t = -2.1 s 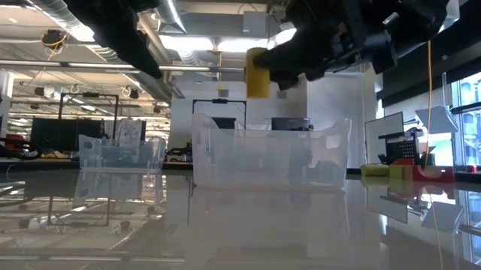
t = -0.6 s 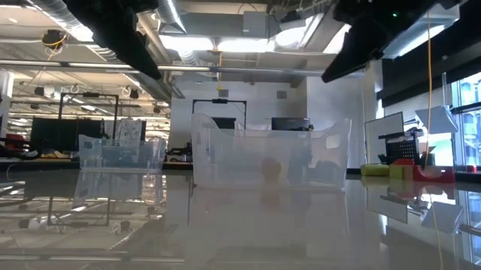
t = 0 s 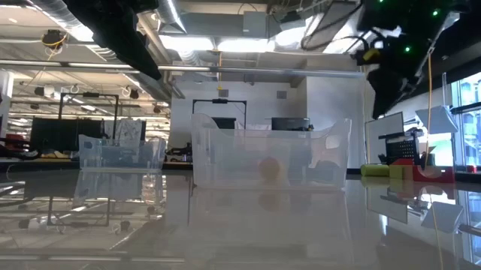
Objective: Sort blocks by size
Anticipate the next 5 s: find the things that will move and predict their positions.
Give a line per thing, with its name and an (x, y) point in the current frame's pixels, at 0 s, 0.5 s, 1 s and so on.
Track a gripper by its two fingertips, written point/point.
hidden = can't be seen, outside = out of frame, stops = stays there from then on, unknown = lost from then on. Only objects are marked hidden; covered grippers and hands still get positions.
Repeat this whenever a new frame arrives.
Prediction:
red arch block: (434, 174) (434, 174) (434, 174) (434, 174) (433, 174) (432, 174) (431, 174) (431, 174) (431, 174) (392, 161) (354, 148)
robot's right gripper: (375, 119)/(382, 115) (382, 126)/(391, 124) (406, 153)/(422, 149) (412, 174)/(430, 169) (408, 185)/(423, 179) (410, 184)/(419, 181) (422, 170)/(433, 166) (429, 182)/(438, 179) (424, 178)/(428, 176) (391, 160)/(395, 160) (343, 144)/(347, 145)

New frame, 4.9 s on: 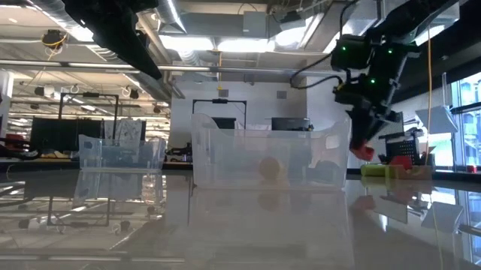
red arch block: (362, 151) (324, 136) (286, 121) (274, 127) hidden hidden hidden hidden hidden hidden hidden
robot's right gripper: (352, 147)/(355, 148) (309, 122)/(312, 124) (277, 115)/(280, 116) (267, 125)/(269, 127) (261, 129)/(266, 131) (265, 123)/(273, 124) (312, 119)/(319, 114) (348, 136)/(351, 129) (358, 142)/(362, 138) (369, 160)/(367, 156) (370, 170)/(367, 165)

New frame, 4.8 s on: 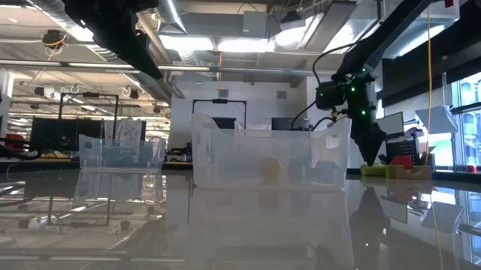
lime green cylinder block: (375, 170) (375, 170) (374, 168) (357, 157) (324, 131) (299, 104) (290, 113) (294, 138) (301, 154) (309, 167) (313, 172)
robot's left gripper: (161, 78)/(156, 73) (161, 78)/(156, 73) (161, 78)/(156, 73) (161, 78)/(156, 73) (161, 78)/(156, 73) (161, 78)/(156, 73) (162, 77)/(157, 71) (153, 81)/(148, 74) (142, 79)/(132, 71) (70, 96)/(46, 81) outside
robot's right gripper: (370, 166)/(367, 161) (374, 176)/(369, 172) (372, 176)/(369, 173) (354, 155)/(351, 152) (315, 125)/(313, 123) (288, 99)/(285, 100) (282, 97)/(276, 100) (287, 128)/(282, 131) (278, 86)/(274, 98) (250, 29)/(245, 51) (250, 15)/(246, 41)

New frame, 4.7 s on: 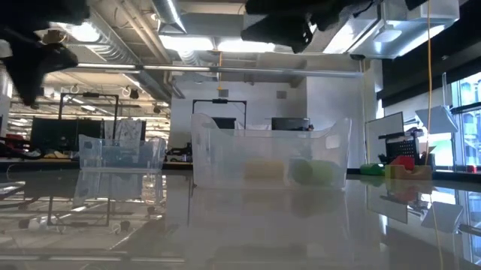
dark green cylinder block: hidden hidden hidden hidden hidden hidden hidden (219, 94) (227, 131) (230, 169) (231, 169)
robot's left gripper: (32, 106)/outside outside outside outside outside (105, 95)/(93, 87) (184, 89)/(180, 83) (217, 116)/(217, 112) (220, 116)/(221, 111) (161, 97)/(151, 87) (63, 102)/(36, 87)
robot's right gripper: (246, 11)/(242, 37) (250, 15)/(246, 41) (250, 15)/(246, 41) (249, 17)/(246, 42) (250, 21)/(247, 45) (246, 25)/(247, 46) (243, 22)/(245, 43) (243, 22)/(245, 43) stops

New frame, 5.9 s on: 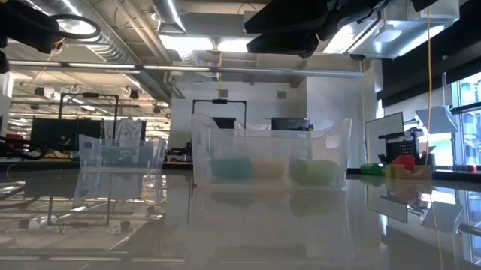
yellow arch block: hidden hidden hidden hidden hidden hidden (90, 30) (149, 26) (204, 48) (223, 87) hidden
robot's left gripper: outside outside outside outside outside outside (45, 54)/(40, 52) (170, 34)/(169, 33) (204, 53)/(205, 53) (224, 91)/(226, 91) (233, 110)/(234, 110)
robot's right gripper: (247, 30)/(248, 49) (247, 30)/(248, 49) (247, 30)/(248, 49) (247, 30)/(248, 50) (247, 30)/(248, 50) (247, 30)/(248, 49) (246, 30)/(248, 49) (244, 28)/(247, 47) (245, 34)/(249, 51) (246, 37)/(250, 53) (247, 40)/(252, 56)

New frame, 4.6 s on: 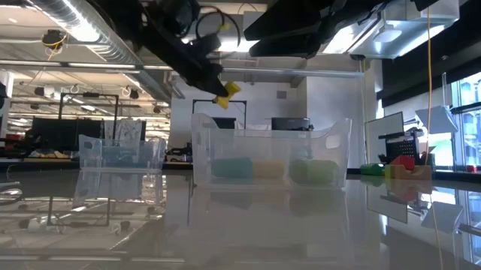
robot's left gripper: (225, 95)/(227, 96) (234, 113)/(235, 113) (233, 117)/(237, 118) (228, 95)/(232, 97) (198, 78)/(197, 76) (139, 82)/(130, 76) (84, 69)/(64, 58) (4, 55)/outside outside outside outside
robot's right gripper: (246, 37)/(250, 53) (247, 40)/(252, 56) (248, 42)/(252, 57) (248, 42)/(252, 57) (250, 45)/(253, 60) (250, 46)/(253, 60) (250, 45)/(253, 59) (250, 45)/(253, 59) (250, 46)/(254, 60) (250, 48)/(254, 60) (247, 52)/(253, 64)

